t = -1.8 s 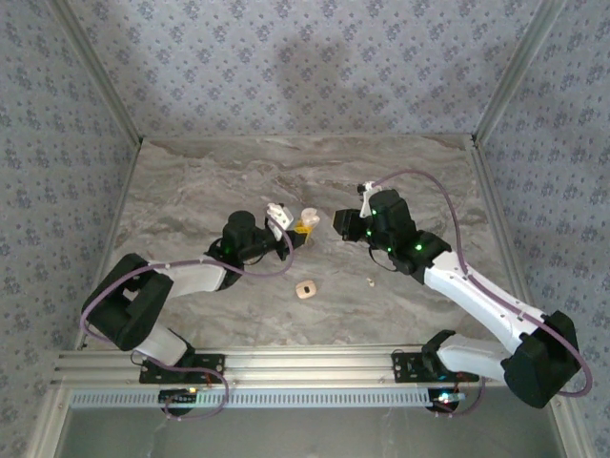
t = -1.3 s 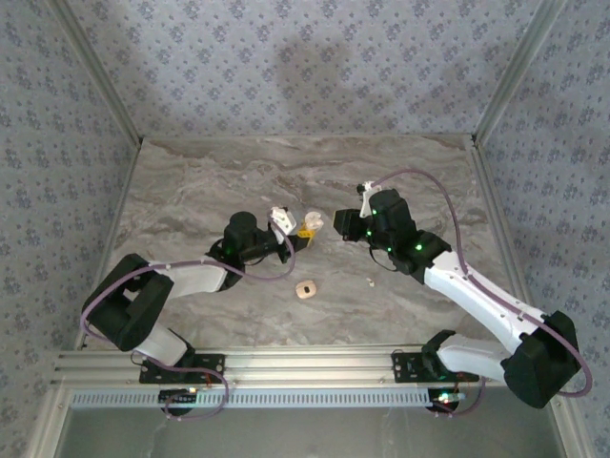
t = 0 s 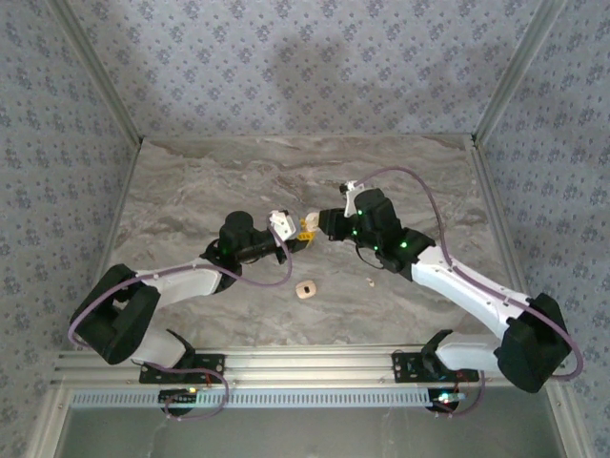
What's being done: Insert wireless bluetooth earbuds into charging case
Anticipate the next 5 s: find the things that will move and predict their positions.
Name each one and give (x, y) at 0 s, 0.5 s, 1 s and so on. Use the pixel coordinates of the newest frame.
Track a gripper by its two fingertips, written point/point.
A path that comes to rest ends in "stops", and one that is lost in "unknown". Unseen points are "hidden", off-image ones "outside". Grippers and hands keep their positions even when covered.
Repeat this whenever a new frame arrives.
white round charging case: (313, 222) (312, 222) (312, 221) (312, 220) (311, 220) (311, 220) (310, 219) (310, 218) (307, 217) (266, 203) (232, 204)
white earbud: hidden hidden hidden hidden hidden hidden hidden hidden (311, 215) (270, 201) (236, 202)
robot's left gripper: (311, 226)/(314, 231) (310, 225)/(313, 230) (310, 225)/(312, 230) (310, 225)/(312, 230) (309, 224)/(312, 229) (308, 225)/(311, 230) (308, 223)/(310, 228) (308, 223)/(310, 228) (306, 221)/(309, 226) (266, 209)/(270, 211) (229, 211)/(234, 211)
robot's right gripper: (318, 214)/(324, 213) (316, 216)/(321, 215) (321, 213)/(327, 212) (319, 214)/(325, 213) (315, 215)/(321, 215) (312, 216)/(319, 215) (309, 217)/(323, 214) (318, 206)/(330, 204) (321, 208)/(329, 208) (305, 207)/(316, 207) (275, 224)/(288, 223)

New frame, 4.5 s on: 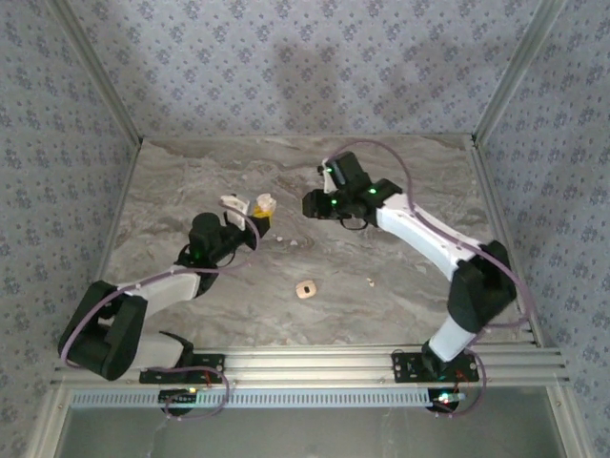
white round charging case: (266, 203) (232, 204) (219, 207) (218, 208) (220, 209) stops
white earbud: (270, 201) (236, 202) (223, 205) (222, 206) (223, 207) stops
white earbud: (279, 239) (279, 239) (279, 239) (280, 239) (281, 239) hidden (298, 245) stops
robot's left gripper: (265, 209)/(270, 211) (229, 211)/(233, 211) (220, 213)/(225, 214) (219, 213)/(224, 214) (220, 215)/(225, 215) stops
robot's right gripper: (304, 207)/(315, 208) (275, 224)/(288, 223) (272, 236)/(285, 235) (273, 237)/(283, 236) (277, 237)/(284, 236) (307, 252)/(315, 250) (316, 247)/(326, 246) (298, 234)/(308, 235) (294, 237)/(303, 238) (293, 239)/(302, 239) (293, 242)/(301, 242)

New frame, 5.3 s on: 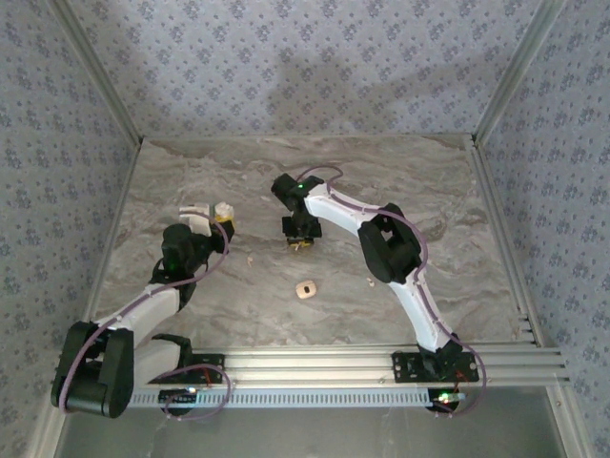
white round charging case: (224, 211) (237, 214) (277, 221) (311, 227) (312, 228) (313, 228) (312, 227) (312, 225) (312, 228) (312, 237) (313, 240)
white earbud: (228, 209) (241, 212) (281, 219) (315, 226) hidden hidden hidden hidden hidden (317, 239) (317, 241)
white earbud: (297, 246) (306, 247) hidden hidden hidden hidden hidden hidden hidden (311, 243) (311, 244)
robot's left gripper: (225, 217)/(230, 217) (238, 219)/(242, 220) (279, 226)/(282, 229) (307, 231)/(309, 236) (311, 234)/(312, 239) (311, 234)/(313, 238) (311, 232)/(312, 237) (311, 231)/(312, 236) (310, 233)/(311, 237) (309, 241)/(310, 246) (309, 244)/(309, 249)
robot's right gripper: (294, 244)/(301, 243) (303, 242)/(309, 242) (323, 227)/(328, 226) (325, 220)/(331, 218) (313, 223)/(317, 220) (311, 225)/(316, 222) (310, 225)/(315, 222) (307, 227)/(315, 220) (308, 227)/(322, 213) (321, 245)/(329, 216) (313, 257)/(314, 227)

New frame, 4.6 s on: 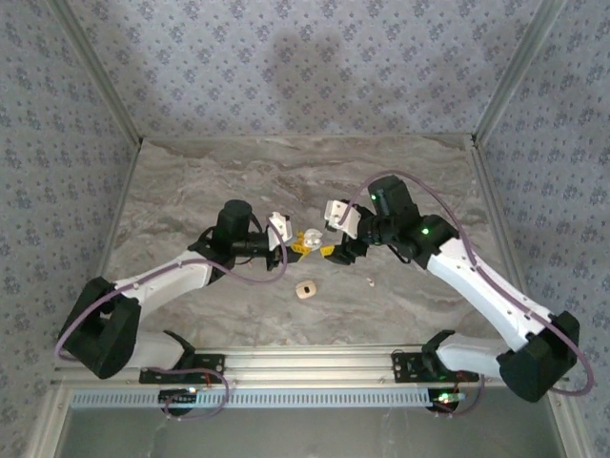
white round charging case: (313, 239) (313, 240) (313, 238) (315, 234) (316, 230) (318, 228) (319, 229) (317, 230) (317, 230) hidden hidden
robot's left gripper: (309, 243)/(310, 248) (309, 244)/(309, 249) (310, 239)/(311, 244) (309, 220)/(312, 223) (317, 220)/(321, 218) (319, 229)/(322, 226) (316, 232)/(323, 227) (301, 229)/(313, 223) (259, 233)/(272, 227) (231, 253)/(244, 245) (227, 256)/(240, 247)
robot's right gripper: (321, 248)/(327, 217) (313, 258)/(313, 229) (326, 266)/(325, 245) (334, 238)/(349, 222) (348, 237)/(369, 237) (353, 234)/(373, 234) (350, 238)/(370, 238) (341, 237)/(362, 236) (312, 254)/(335, 246) (297, 288)/(322, 275) (296, 297)/(319, 284)

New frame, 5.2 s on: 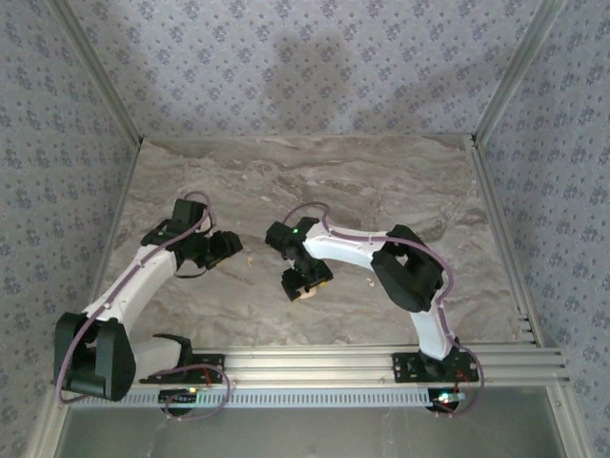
pink square charging case: (306, 289) (306, 289) (310, 287) (314, 273) (316, 254) (318, 234) stops
robot's left gripper: (226, 256)/(239, 248) (225, 255)/(238, 247) (226, 255)/(239, 247) (240, 236)/(251, 232) (268, 226)/(277, 226) (282, 224)/(290, 227) (288, 226)/(295, 229) (296, 223)/(304, 227) (302, 222)/(310, 226) (310, 227)/(318, 232) (311, 228)/(319, 233)
robot's right gripper: (296, 297)/(317, 285) (294, 297)/(315, 287) (298, 295)/(314, 287) (302, 260)/(317, 253) (310, 240)/(322, 228) (314, 241)/(322, 223) (315, 241)/(321, 223) stops

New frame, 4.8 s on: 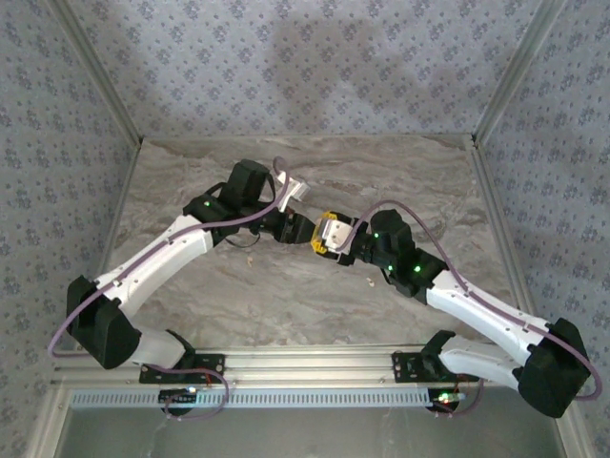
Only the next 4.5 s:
pink square charging case: (318, 231) (317, 232) (317, 233) (314, 236) (312, 239) (311, 243) (311, 247) (310, 249) (317, 240) (323, 220)
robot's left gripper: (311, 228)/(318, 233) (313, 228)/(321, 232) (315, 230)/(319, 233) (305, 226)/(308, 230) (306, 243)/(307, 249) (306, 248)/(306, 254) (306, 248)/(306, 256) (298, 237)/(298, 246) (297, 235)/(298, 247) (304, 240)/(304, 254)
robot's right gripper: (313, 240)/(320, 221) (312, 238)/(320, 218) (312, 240)/(321, 218) (317, 240)/(330, 211) (322, 250)/(324, 224) (314, 254)/(311, 237) (313, 254)/(312, 247) (316, 257)/(315, 251) (322, 248)/(323, 242) (326, 231)/(328, 225)

